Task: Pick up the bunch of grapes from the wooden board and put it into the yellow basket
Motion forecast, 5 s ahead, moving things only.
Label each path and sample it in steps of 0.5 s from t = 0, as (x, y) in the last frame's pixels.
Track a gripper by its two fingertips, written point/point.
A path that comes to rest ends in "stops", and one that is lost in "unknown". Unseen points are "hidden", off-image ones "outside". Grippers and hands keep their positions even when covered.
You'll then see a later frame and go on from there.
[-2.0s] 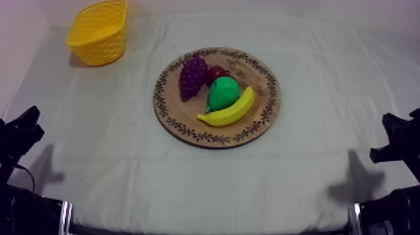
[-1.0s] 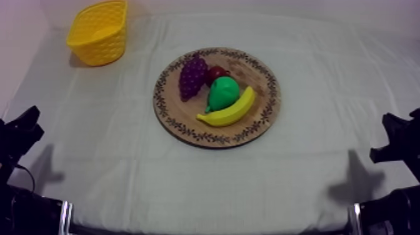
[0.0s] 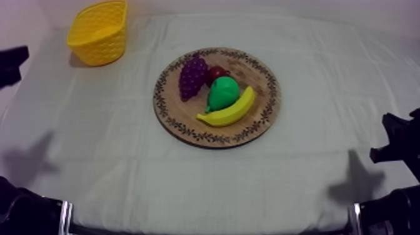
robot's left gripper: (27, 59)/(27, 59) outside outside (159, 2)/(159, 2) (169, 20)/(169, 20) (165, 33)/(177, 36) (145, 33)/(187, 42) (152, 42)/(193, 52) (170, 63)/(207, 75) (174, 74)/(209, 85) (175, 74)/(209, 86)

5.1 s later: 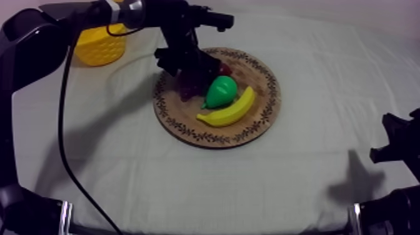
purple bunch of grapes: (192, 77) (192, 78) (190, 78) (180, 73) (156, 61) (106, 53) (66, 51) (63, 33) (83, 3) (91, 7) (97, 23)
robot's left gripper: (175, 75)/(209, 86) (175, 79)/(206, 90) (178, 81)/(202, 90) (172, 74)/(197, 82) (147, 65)/(177, 74) (101, 65)/(129, 70) (46, 65)/(73, 65) (55, 46)/(81, 43) (73, 15)/(97, 11) (82, 16)/(105, 12) (89, 31)/(111, 27)

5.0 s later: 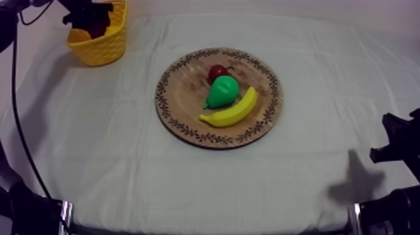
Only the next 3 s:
purple bunch of grapes: (97, 23) (103, 36) stops
robot's left gripper: (89, 31)/(111, 27) (81, 32)/(109, 24) (81, 26)/(101, 20) (75, 32)/(80, 31) (54, 81)/(54, 81) (47, 125)/(48, 125) (39, 124)/(39, 124)

